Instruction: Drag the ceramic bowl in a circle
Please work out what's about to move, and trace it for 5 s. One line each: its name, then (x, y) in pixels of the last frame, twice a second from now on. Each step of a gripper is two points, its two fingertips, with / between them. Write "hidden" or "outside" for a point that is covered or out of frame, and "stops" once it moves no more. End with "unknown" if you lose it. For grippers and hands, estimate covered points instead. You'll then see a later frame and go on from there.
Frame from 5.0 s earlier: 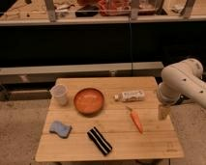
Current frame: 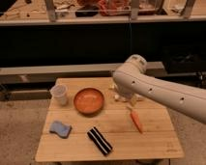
robot's right gripper: (129, 104)/(108, 91) (125, 104)/(104, 93) (120, 106)/(99, 96) (116, 107)/(96, 99) (114, 107)/(94, 101) (113, 109)/(92, 103) (112, 108)/(93, 103) (112, 109)/(93, 104) (111, 110)/(92, 106) (107, 111)/(93, 107) (101, 109)/(98, 108)

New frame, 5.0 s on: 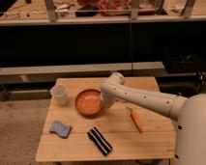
orange-brown ceramic bowl: (90, 103) (91, 103) (93, 104) (94, 105) (96, 105) (97, 106) (98, 106) (100, 107) (101, 108) (102, 108) (104, 109)
robot's right gripper: (101, 109)/(98, 108) (108, 110)/(106, 110) (118, 113)/(116, 112) (118, 113)/(116, 112) (120, 114)/(118, 113) (121, 115)/(120, 114) (121, 116)/(120, 115) (118, 116)/(116, 115) (116, 115)/(114, 114) (115, 113)/(114, 112) (115, 113)/(113, 112)

